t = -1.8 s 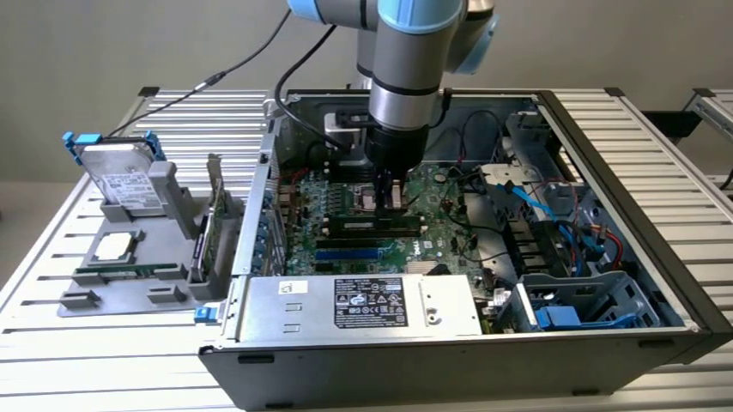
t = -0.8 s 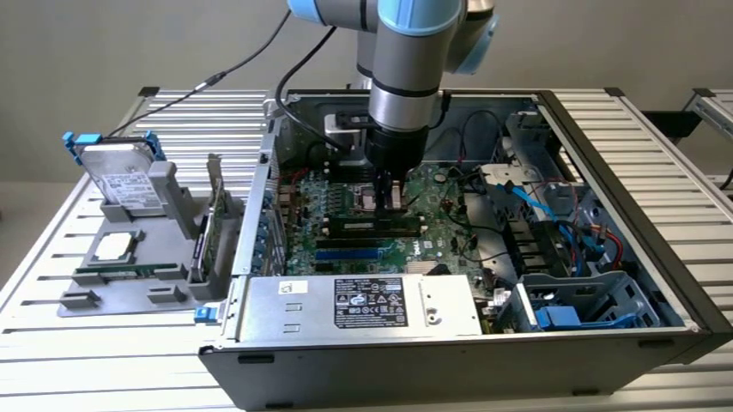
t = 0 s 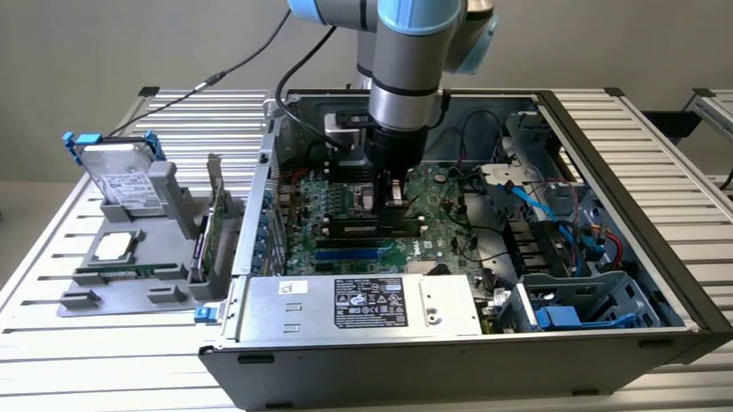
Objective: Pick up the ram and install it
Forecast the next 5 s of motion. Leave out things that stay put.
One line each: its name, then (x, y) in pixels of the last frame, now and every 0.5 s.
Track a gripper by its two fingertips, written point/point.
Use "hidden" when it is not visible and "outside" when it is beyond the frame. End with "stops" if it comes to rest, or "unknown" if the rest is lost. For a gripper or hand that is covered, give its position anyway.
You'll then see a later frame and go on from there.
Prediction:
gripper: (379, 217)/(382, 231) (379, 210)/(383, 230) (379, 205)/(383, 224) (380, 202)/(383, 221) (380, 208)/(382, 217) (381, 212)/(381, 212) (381, 212)/(381, 212) (381, 212)/(381, 212) (382, 212)/(382, 212) (394, 212)/(394, 212) (398, 212)/(398, 212)

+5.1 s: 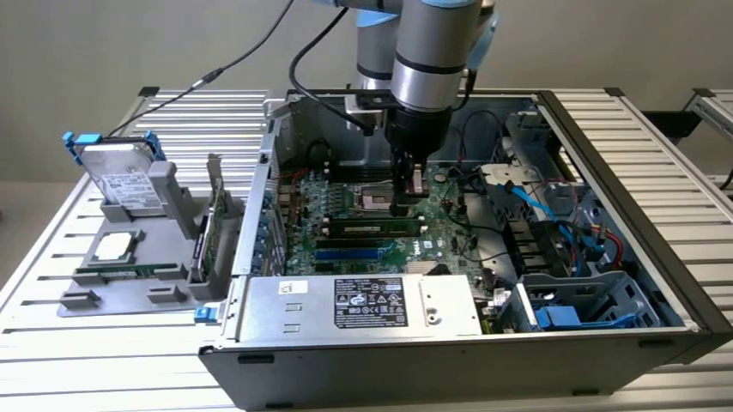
gripper: (398, 213)/(398, 213) (397, 216)/(397, 216) (397, 218)/(397, 218) (397, 219)/(397, 219) (397, 219)/(397, 219) (396, 215)/(396, 215) (389, 215)/(389, 215) (379, 215)/(379, 215) (370, 215)/(370, 215) stops

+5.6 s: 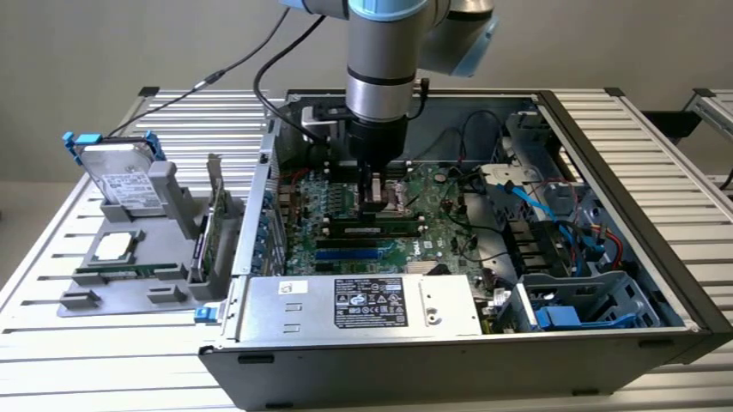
gripper: (366, 220)/(366, 220) (366, 221)/(366, 221) (366, 218)/(366, 218) (368, 213)/(368, 213) (376, 212)/(376, 212) (383, 212)/(383, 212) stops

